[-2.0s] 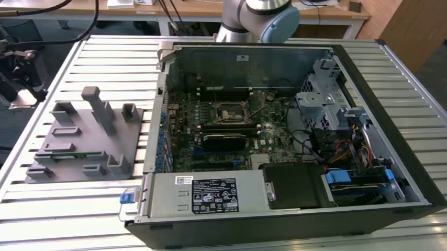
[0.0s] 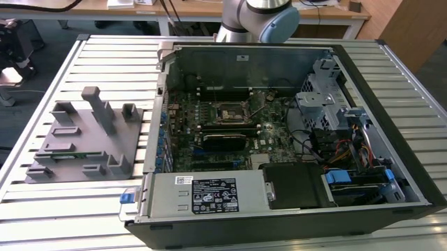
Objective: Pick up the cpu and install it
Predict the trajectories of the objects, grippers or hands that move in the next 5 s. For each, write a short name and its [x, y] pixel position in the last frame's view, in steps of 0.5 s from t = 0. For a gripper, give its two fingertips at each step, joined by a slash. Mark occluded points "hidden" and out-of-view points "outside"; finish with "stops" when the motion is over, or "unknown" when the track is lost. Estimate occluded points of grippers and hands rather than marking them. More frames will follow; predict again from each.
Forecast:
square silver CPU: [9, 77] [5, 71] [3, 68] [3, 68] [6, 68] [11, 68] [16, 68] [22, 68] [27, 68] [32, 68] [37, 68]
gripper: [32, 82]/[7, 83] [29, 77]/[3, 78] [27, 74]/[1, 74] [27, 74]/[0, 74] [30, 74]/[4, 74] [35, 74]/[9, 74] [40, 74]/[14, 74] [45, 74]/[19, 74] [50, 74]/[23, 74] [54, 74]/[28, 74] [59, 74]/[33, 74]

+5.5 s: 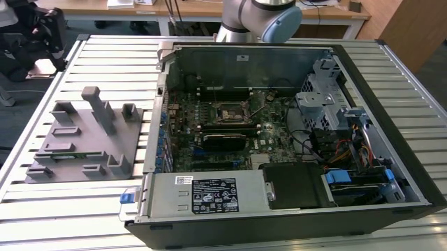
square silver CPU: [43, 68] [48, 68] [54, 68] [60, 68] [66, 68] [73, 68] [79, 68] [85, 68] [91, 67] [97, 67] [102, 67]
gripper: [64, 74]/[38, 74] [69, 74]/[43, 74] [74, 74]/[49, 74] [80, 74]/[55, 74] [86, 74]/[61, 74] [92, 74]/[67, 74] [98, 74]/[73, 74] [104, 74]/[78, 74] [109, 73]/[84, 74] [114, 73]/[89, 74] [120, 73]/[95, 74]

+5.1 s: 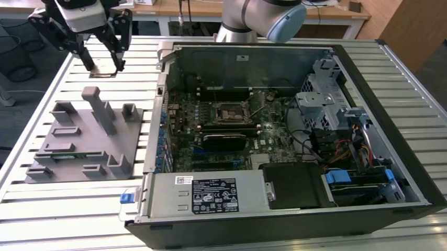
square silver CPU: [103, 67] [110, 67] [116, 67] [123, 67] [130, 67] [139, 67] [146, 67] [154, 67] [164, 67] [176, 67] [189, 67]
gripper: [121, 73]/[96, 74] [127, 73]/[102, 73] [133, 73]/[109, 73] [140, 73]/[115, 73] [146, 73]/[122, 73] [153, 73]/[129, 73] [160, 73]/[136, 73] [167, 73]/[143, 73] [178, 73]/[154, 73] [190, 73]/[166, 73] [201, 73]/[178, 73]

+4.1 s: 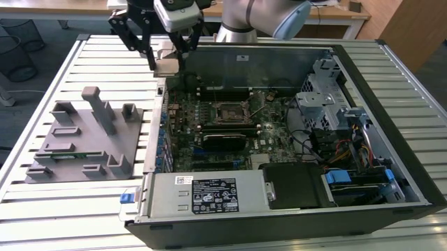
square silver CPU: [166, 67] [179, 67] [190, 67] [199, 67] [207, 67] [214, 67] [222, 67] [229, 67] [235, 67] [238, 66] [239, 65]
gripper: [181, 73]/[157, 73] [192, 73]/[169, 73] [203, 73]/[180, 73] [211, 73]/[188, 73] [218, 73]/[194, 73] [225, 73]/[202, 73] [232, 73]/[209, 73] [239, 73]/[217, 73] [246, 72]/[223, 73] [249, 72]/[226, 72] [249, 70]/[227, 70]

